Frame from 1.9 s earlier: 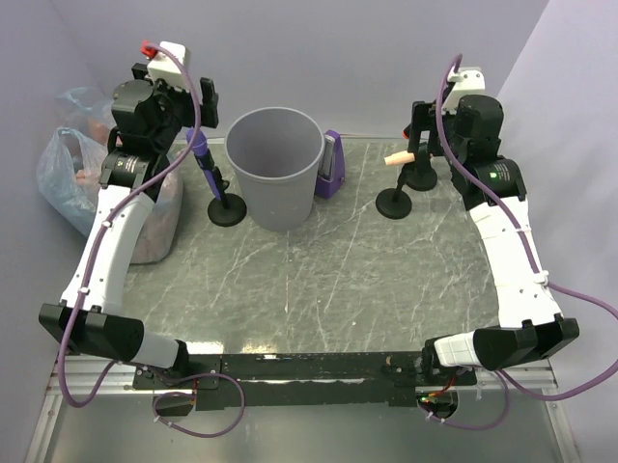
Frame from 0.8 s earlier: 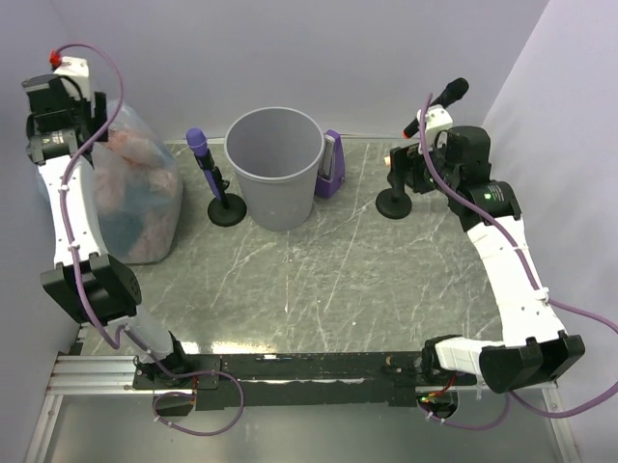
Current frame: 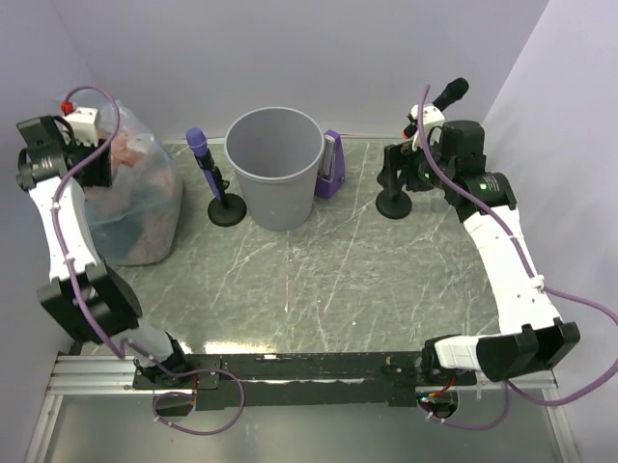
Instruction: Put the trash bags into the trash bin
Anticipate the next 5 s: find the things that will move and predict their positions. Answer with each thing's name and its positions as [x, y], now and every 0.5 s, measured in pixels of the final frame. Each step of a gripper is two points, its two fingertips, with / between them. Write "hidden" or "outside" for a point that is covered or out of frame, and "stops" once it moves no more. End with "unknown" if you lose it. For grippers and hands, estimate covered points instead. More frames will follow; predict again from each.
pink trash bag: [118, 152] [114, 154] [114, 156] [112, 158] [112, 158] [110, 158] [102, 125] [143, 122] [230, 149] [246, 143] [264, 163]
robot's left gripper: [85, 173]/[110, 175] [116, 229]/[116, 229] [82, 206]/[103, 212] [62, 147]/[96, 149] [77, 157]/[105, 154] [107, 163]/[116, 160] [94, 120]/[94, 120] [114, 85]/[114, 85] [217, 127]/[217, 127] [231, 116]/[231, 116] [228, 105]/[228, 105]
robot's right gripper: [377, 178]/[410, 167] [354, 184]/[383, 170] [344, 187]/[372, 172] [347, 180]/[376, 164] [346, 185]/[375, 169] [345, 188]/[374, 172] [348, 189]/[378, 173] [350, 189]/[379, 171] [321, 202]/[340, 169] [270, 183]/[289, 152] [286, 174]/[286, 174]

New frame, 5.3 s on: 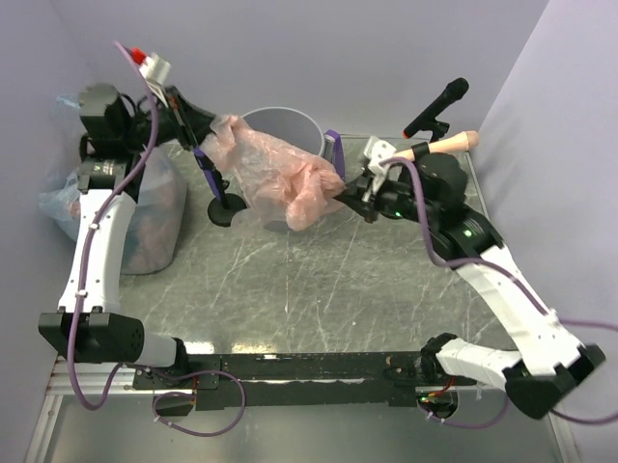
pink trash bag: [273, 174] [288, 196] [295, 205] [300, 205] [322, 201] [337, 198] [322, 201] [308, 203] [308, 199] [316, 208] [320, 224]
robot's left gripper: [230, 123]/[230, 123] [229, 158]/[237, 164] [209, 167]/[229, 203] [240, 151]/[258, 187] [271, 192]/[271, 192] [288, 198]/[288, 198] [292, 199]/[292, 199] [293, 178]/[293, 178] [292, 170]/[292, 170] [283, 175]/[289, 178] [262, 209]/[271, 223]
robot's right gripper: [332, 193]/[332, 193] [349, 210]/[349, 210] [347, 215]/[347, 215] [346, 222]/[346, 222] [369, 207]/[370, 207] [382, 208]/[393, 198] [377, 251]/[392, 226] [342, 261]/[358, 229] [334, 230]/[346, 219] [360, 215]/[360, 215] [359, 218]/[359, 218]

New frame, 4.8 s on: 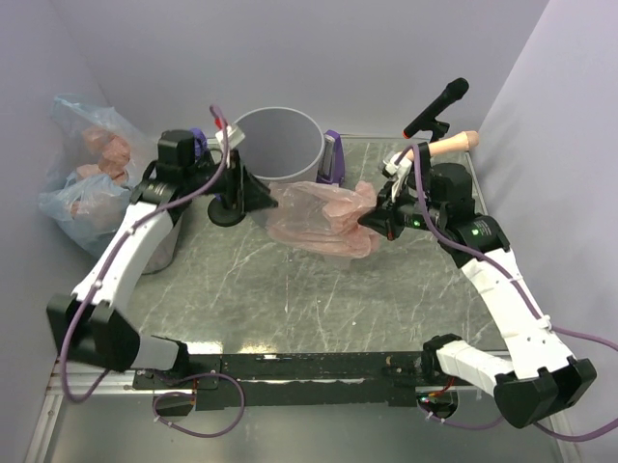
pink trash bag: [321, 220] [320, 228] [320, 227] [324, 226] [333, 203] [358, 67] [346, 244] [363, 122] [353, 129] [343, 230] [367, 112]
robot's left gripper: [270, 192]/[278, 203] [246, 207]/[257, 224] [255, 218]/[260, 239] [278, 224]/[278, 227] [271, 229]/[271, 229] [287, 57]/[287, 57] [284, 246]/[284, 246] [305, 43]/[305, 43] [291, 192]/[291, 192] [290, 204]/[290, 204] [298, 38]/[298, 38]
robot's right gripper: [359, 219]/[359, 219] [360, 225]/[360, 225] [361, 221]/[361, 221] [361, 221]/[361, 221] [393, 230]/[393, 230] [443, 49]/[443, 49] [385, 256]/[385, 256] [406, 58]/[406, 58] [385, 209]/[385, 209] [396, 219]/[396, 219] [444, 42]/[444, 42]

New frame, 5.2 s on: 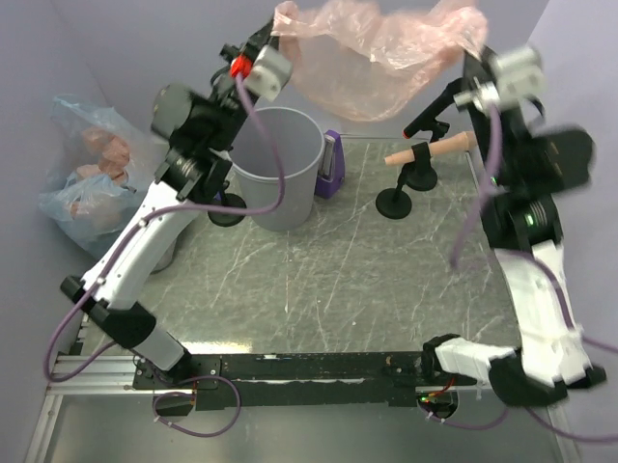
pink trash bag: [377, 54] [346, 160] [365, 234] [378, 151] [379, 109] [366, 220] [361, 262] [361, 258] [364, 256] [370, 253] [373, 247]
robot's left gripper: [282, 10]/[282, 10] [290, 219]/[290, 219] [298, 193]/[298, 193] [310, 86]/[310, 86] [305, 112]/[305, 112] [306, 209]/[306, 209] [305, 214]/[305, 214] [299, 193]/[304, 224] [295, 162]/[308, 195] [293, 161]/[306, 186] [296, 182]/[298, 187]
robot's right gripper: [467, 28]/[467, 28] [388, 238]/[388, 238] [407, 211]/[407, 211] [432, 86]/[432, 86] [439, 115]/[439, 115] [407, 230]/[407, 230] [403, 227]/[403, 227] [403, 224]/[403, 224] [399, 227]/[399, 227] [395, 221]/[395, 221] [406, 211]/[406, 211]

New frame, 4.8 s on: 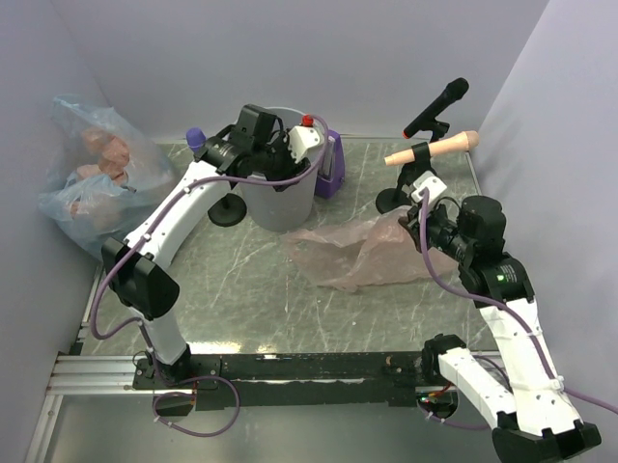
pink trash bag: [372, 251] [375, 242] [384, 240] [394, 240] [395, 244] [389, 175] [408, 99] [401, 159] [383, 195] [412, 133] [419, 133]
gray trash bin: [275, 168] [275, 171] [273, 183] stops
robot's left gripper: [292, 167]/[300, 182] [296, 191]/[297, 192] [285, 189]/[291, 209] [305, 187]/[307, 223] [316, 208]/[316, 219] [341, 155]/[341, 155] outside [321, 213]/[321, 213] [339, 99]/[339, 99] outside [318, 187]/[318, 187]
robot's right gripper: [399, 218]/[399, 218] [408, 208]/[408, 208] [407, 204]/[407, 204] [416, 199]/[416, 199] [430, 205]/[430, 205] [436, 151]/[436, 151] [470, 67]/[470, 67] [418, 253]/[418, 253] [449, 136]/[449, 136] [532, 29]/[532, 29] [410, 245]/[410, 245]

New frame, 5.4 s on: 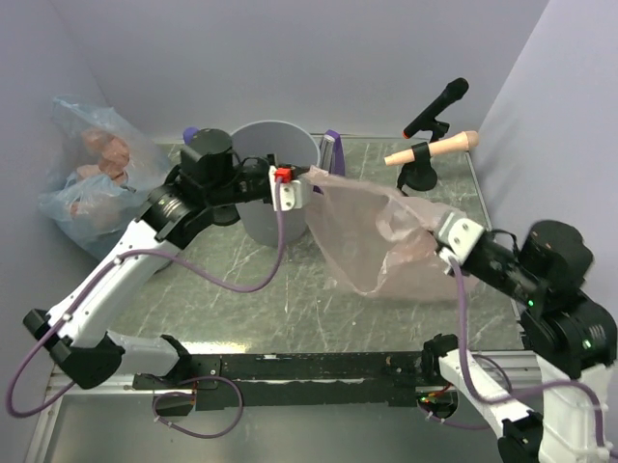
pink trash bag: [386, 239] [381, 253] [385, 210] [407, 208] [424, 200] [426, 178] [427, 148] [431, 100] [402, 58] [347, 68] [336, 73]
gray trash bin: [273, 181] [273, 181] [273, 181] [273, 181] [273, 181] [273, 181] [273, 181] [275, 186] [286, 201] [300, 209] [300, 214]
robot's left gripper: [315, 170]/[315, 170] [313, 138]/[324, 182] [269, 120]/[293, 159] [284, 124]/[299, 168] [281, 161]/[295, 186] [291, 173]/[300, 190] [289, 179]/[300, 199] [298, 201]/[298, 203] [294, 227]/[295, 229] [300, 240]/[299, 242] [294, 238]/[293, 247]
robot's right gripper: [425, 222]/[425, 222] [430, 189]/[430, 189] [443, 167]/[443, 167] [454, 156]/[454, 156] [462, 153]/[462, 153] [484, 109]/[484, 109] [462, 87]/[462, 87] [477, 16]/[477, 16] outside outside outside

